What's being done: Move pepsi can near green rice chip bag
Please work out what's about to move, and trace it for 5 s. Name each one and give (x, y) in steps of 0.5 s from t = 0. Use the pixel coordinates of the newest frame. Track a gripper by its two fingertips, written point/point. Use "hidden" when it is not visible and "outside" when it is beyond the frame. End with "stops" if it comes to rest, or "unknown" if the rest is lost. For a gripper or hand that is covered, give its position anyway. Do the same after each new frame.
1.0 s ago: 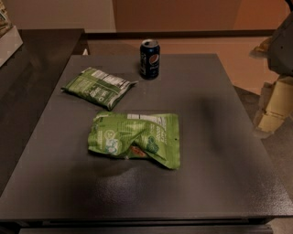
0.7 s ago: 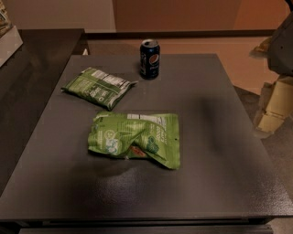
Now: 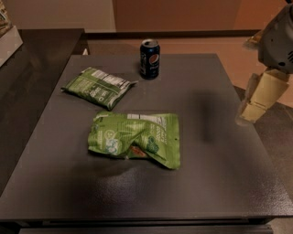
robot gripper: (242, 122)/(245, 45) (216, 106)/(225, 37) (191, 90)/(205, 33) (176, 81)/(194, 33) (165, 74)/(186, 33) (154, 69)/(179, 34) (145, 68)/(170, 35) (138, 67)/(163, 36) (135, 66)/(159, 36) (140, 61)/(151, 47) (145, 59)/(155, 45)

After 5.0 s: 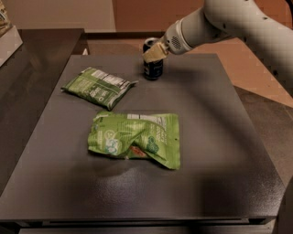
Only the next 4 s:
blue pepsi can: (153, 58) (156, 62) (161, 67) (160, 75) (160, 83) (156, 91) (154, 94) (153, 96) (152, 98)
robot gripper: (145, 59)/(155, 45) (148, 62)/(158, 48) (152, 68)/(163, 52) (152, 76)/(163, 59) (152, 85)/(162, 66) (148, 93)/(159, 73) (147, 101)/(158, 73) (146, 108)/(160, 69) (146, 116)/(161, 66)

